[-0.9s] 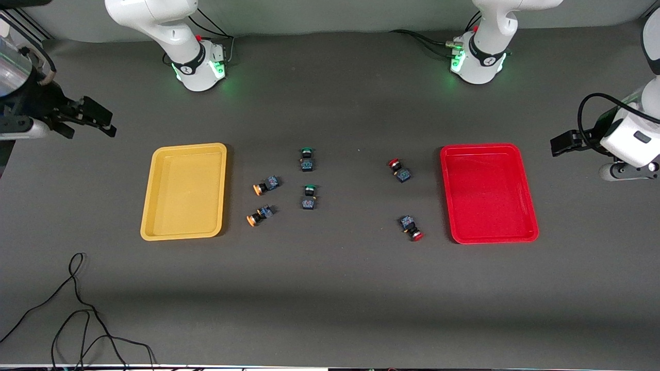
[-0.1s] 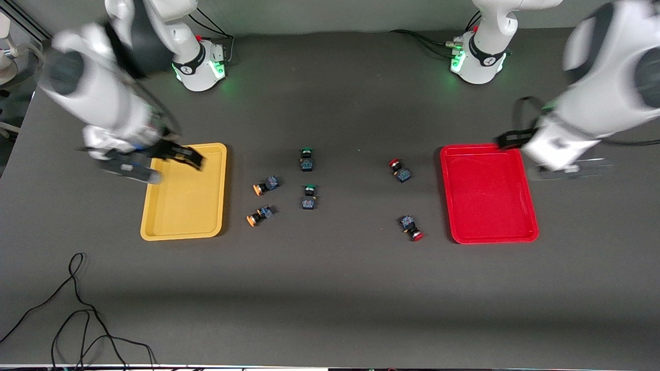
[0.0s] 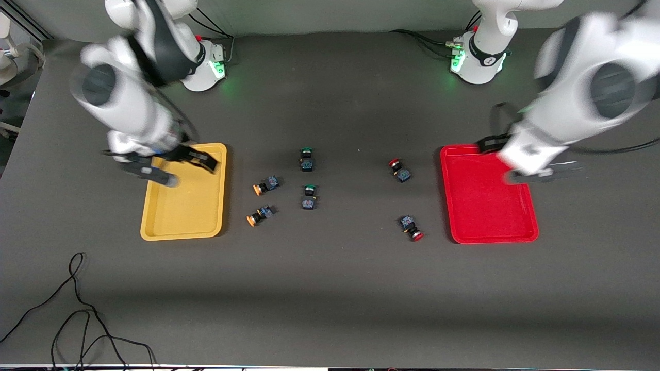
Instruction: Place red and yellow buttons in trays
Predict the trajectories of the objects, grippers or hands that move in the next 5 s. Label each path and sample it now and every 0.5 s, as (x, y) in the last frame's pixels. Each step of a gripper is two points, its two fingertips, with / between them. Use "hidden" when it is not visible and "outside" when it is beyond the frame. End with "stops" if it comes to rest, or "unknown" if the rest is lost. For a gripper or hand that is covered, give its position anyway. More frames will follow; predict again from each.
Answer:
yellow push button: (266, 185) (266, 185) (261, 185) (236, 179) (211, 174) (191, 178) (188, 179) hidden hidden hidden hidden
yellow push button: (260, 215) (260, 215) (260, 215) (260, 215) (260, 215) (260, 215) (260, 215) (260, 215) (259, 214) (251, 212) (229, 208)
red push button: (399, 170) (399, 170) (400, 170) (407, 167) (413, 165) (493, 149) (501, 165) (489, 178) stops
robot's left gripper: (482, 152)/(520, 146) (415, 180)/(443, 169) (390, 181)/(411, 168) (385, 174)/(402, 164) (402, 167)/(410, 162) (484, 145)/(495, 139) (494, 164)/(504, 159) (480, 176)/(489, 172) (487, 181)/(515, 168) (457, 205)/(489, 190) (407, 245)/(429, 226)
robot's right gripper: (186, 160)/(214, 171) (239, 166)/(258, 183) (258, 172)/(274, 190) (264, 180)/(271, 188) (220, 168)/(229, 176) (181, 168)/(191, 175) (185, 177)/(206, 192) (245, 203)/(263, 220) (254, 211)/(266, 222) (241, 205)/(247, 211) (185, 198)/(191, 203)

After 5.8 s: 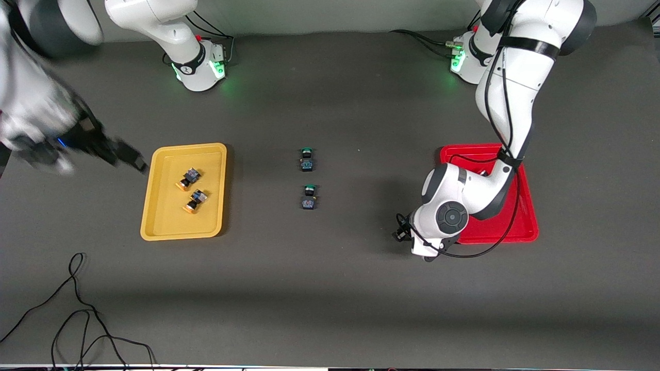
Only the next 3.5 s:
red push button: (408, 231) (443, 198) (487, 170) (520, 171) (497, 202) (492, 211) stops
robot's left gripper: (400, 231)/(413, 221) (411, 222)/(420, 214) (493, 146)/(508, 138) (507, 171)/(520, 167) (484, 202)/(495, 198) (485, 209)/(509, 200) (524, 165)/(558, 154) (534, 150)/(574, 140)
robot's right gripper: (121, 165)/(147, 171) (68, 125)/(102, 124) (75, 143)/(112, 142) (73, 143)/(110, 142) (75, 144)/(112, 143) (76, 146)/(114, 145) (74, 150)/(112, 149) (68, 152)/(108, 150)

